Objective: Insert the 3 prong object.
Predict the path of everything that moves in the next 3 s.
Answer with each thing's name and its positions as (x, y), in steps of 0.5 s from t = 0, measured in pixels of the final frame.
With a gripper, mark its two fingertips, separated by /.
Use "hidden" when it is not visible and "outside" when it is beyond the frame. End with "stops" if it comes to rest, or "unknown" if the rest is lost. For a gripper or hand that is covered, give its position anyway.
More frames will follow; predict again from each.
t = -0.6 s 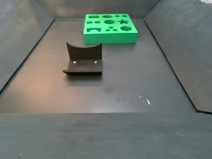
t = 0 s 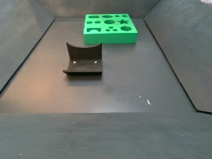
orange three-prong object: hidden (116, 1) (112, 6) (113, 12) (112, 16) (110, 20) (110, 23)
robot gripper: outside outside (105, 2)/(121, 5) (106, 10)/(122, 13) (105, 14)/(121, 17) (104, 18)/(119, 21) (103, 22)/(118, 26)

